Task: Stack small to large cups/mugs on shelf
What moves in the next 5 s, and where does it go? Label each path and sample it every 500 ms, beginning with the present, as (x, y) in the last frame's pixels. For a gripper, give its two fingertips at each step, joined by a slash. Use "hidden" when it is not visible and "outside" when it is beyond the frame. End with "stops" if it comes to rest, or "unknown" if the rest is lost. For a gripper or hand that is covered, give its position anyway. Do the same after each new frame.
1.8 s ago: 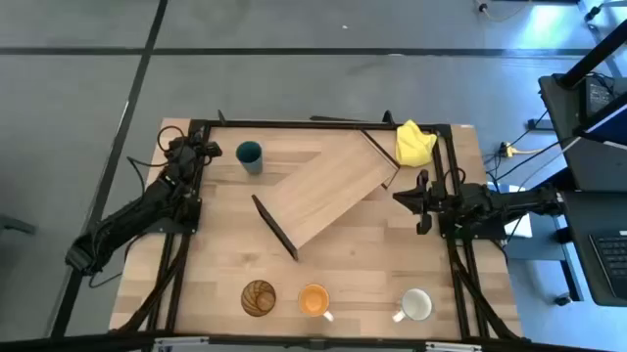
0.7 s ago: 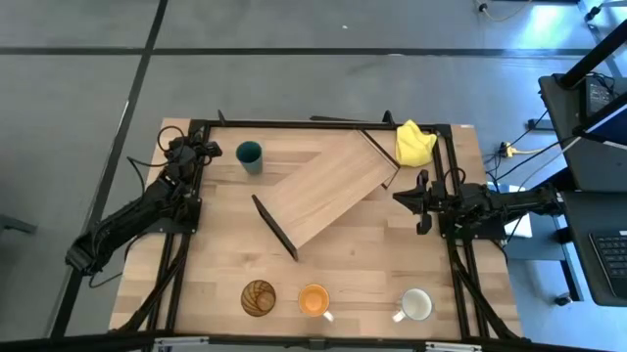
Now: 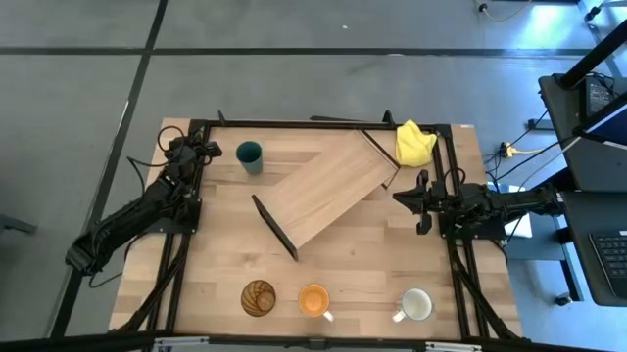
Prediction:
robot's left gripper: (200, 136)/(200, 136) (200, 136)/(200, 136) (200, 136)/(200, 136) (200, 136)/(200, 136) (200, 136)/(200, 136) (200, 136)/(200, 136) (200, 136)/(200, 136) (217, 138)/(217, 138) (190, 118)/(190, 118) (189, 117)/(189, 117) (230, 133)/(230, 133)
robot's right gripper: (393, 197)/(393, 195) (395, 201)/(395, 200) (438, 172)/(437, 171) (454, 168)/(453, 167) (430, 178)/(429, 176) (393, 202)/(393, 200) stops

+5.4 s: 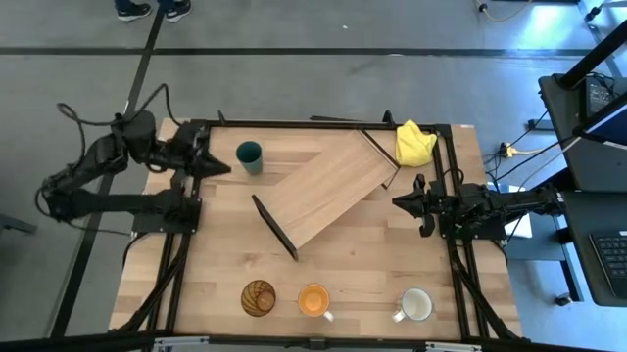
amber textured glass: (259, 298) (259, 298) (259, 298) (259, 298) (259, 298) (259, 298) (259, 298) (259, 298) (259, 298) hidden (293, 205)
robot's left gripper: (234, 170)/(234, 170) (256, 250)/(256, 250) (245, 264)/(245, 264) (243, 273)/(244, 276) (246, 275)/(251, 283) (244, 279)/(251, 287) (245, 285)/(253, 293) (243, 291)/(251, 300) (250, 289)/(250, 289) (279, 241)/(279, 241) (285, 182)/(285, 182)

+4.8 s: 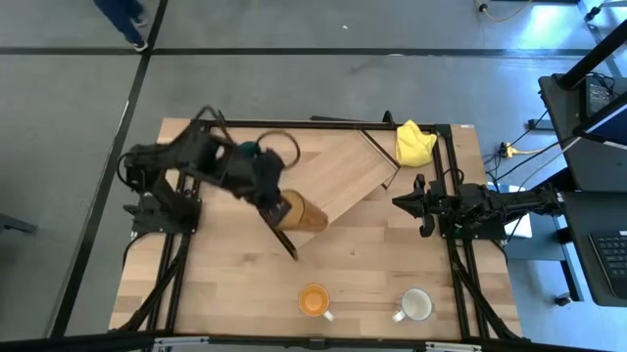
amber textured glass: (300, 212) (286, 197) (278, 197) (269, 197) (273, 199) (277, 201) (282, 196) (279, 197) stops
robot's left gripper: (282, 200)/(282, 200) (274, 183)/(274, 183) (258, 176)/(258, 176) (257, 184)/(257, 184) (254, 194)/(254, 194) (258, 188)/(258, 188) (269, 183)/(270, 184) (267, 184)/(268, 184) (269, 188)/(269, 188) (269, 189)/(269, 189) (264, 183)/(264, 183)

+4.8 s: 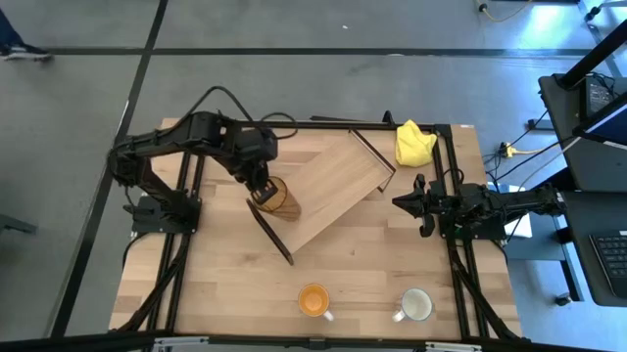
robot's left gripper: (266, 185)/(266, 185) (262, 190)/(262, 190) (260, 190)/(261, 191) (259, 186)/(262, 188) (265, 184)/(267, 187) (272, 183)/(273, 185) (272, 180)/(273, 182) (253, 138)/(255, 140) (246, 139)/(248, 140) (238, 125)/(242, 129) (239, 139)/(245, 143)

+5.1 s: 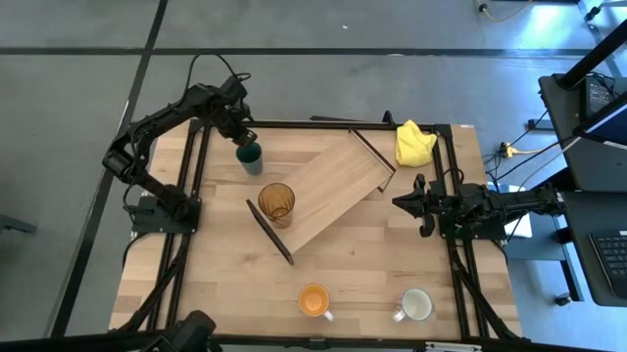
teal cup: (250, 157) (250, 157) (249, 157) (246, 153) (248, 129) (271, 117) (299, 154) (304, 168) (303, 173) stops
robot's left gripper: (241, 140)/(246, 143) (238, 141)/(244, 144) (237, 148)/(242, 151) (239, 147)/(240, 148) (240, 131)/(240, 131) (256, 102)/(256, 102) (295, 144)/(295, 145) (305, 158)/(305, 158) (301, 162)/(301, 162) (303, 161)/(303, 161) (303, 157)/(303, 157)

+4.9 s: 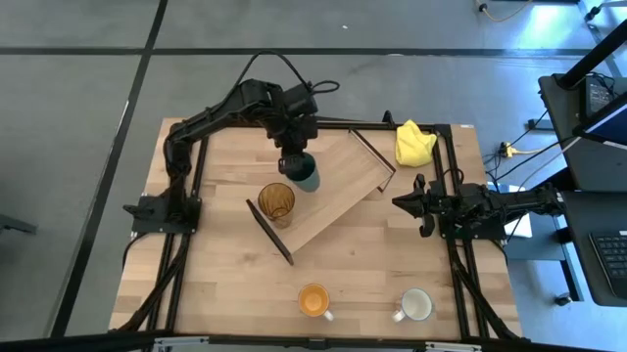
teal cup: (302, 172) (307, 177) (305, 179) (304, 180) stops
robot's left gripper: (302, 157)/(302, 157) (304, 161)/(304, 162) (304, 162)/(304, 162) (303, 162)/(303, 162) (302, 168)/(302, 168) (302, 168)/(302, 170) (302, 170)/(302, 172) (302, 172)/(303, 174) (302, 172)/(303, 175) (301, 166)/(302, 170) (298, 158)/(299, 162)

